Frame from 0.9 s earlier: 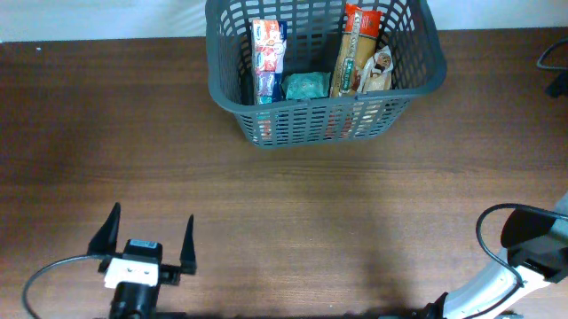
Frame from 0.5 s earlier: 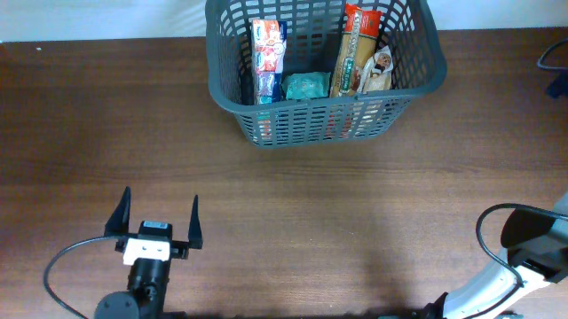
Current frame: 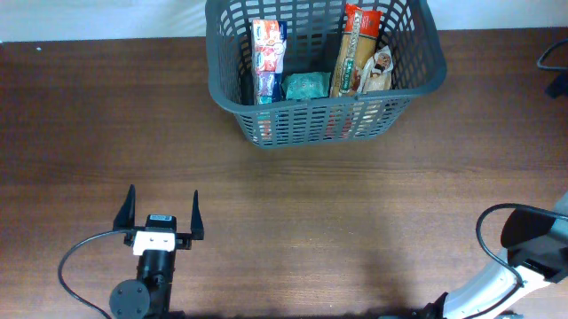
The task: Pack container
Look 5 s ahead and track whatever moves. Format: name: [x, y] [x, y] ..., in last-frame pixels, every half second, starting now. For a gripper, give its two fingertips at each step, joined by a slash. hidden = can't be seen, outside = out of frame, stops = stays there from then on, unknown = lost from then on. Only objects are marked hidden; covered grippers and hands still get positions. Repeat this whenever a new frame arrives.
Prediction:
robot's left gripper: [140, 187]/[194, 191] [146, 190]/[198, 194] [154, 193]/[203, 200] stops
robot's right gripper: [559, 98]/outside [559, 98]/outside [559, 98]/outside [559, 98]/outside [559, 98]/outside [559, 98]/outside outside [548, 33]/outside [495, 130]/[550, 156] [445, 173]/[500, 181] [430, 186]/[482, 191]

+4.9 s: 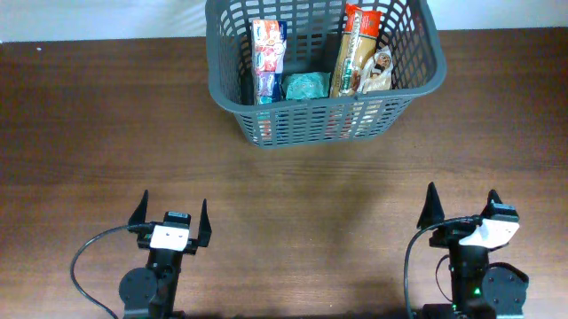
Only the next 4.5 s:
robot's right gripper: [433, 185]/[485, 190] [423, 186]/[474, 188] [409, 189]/[456, 188] stops

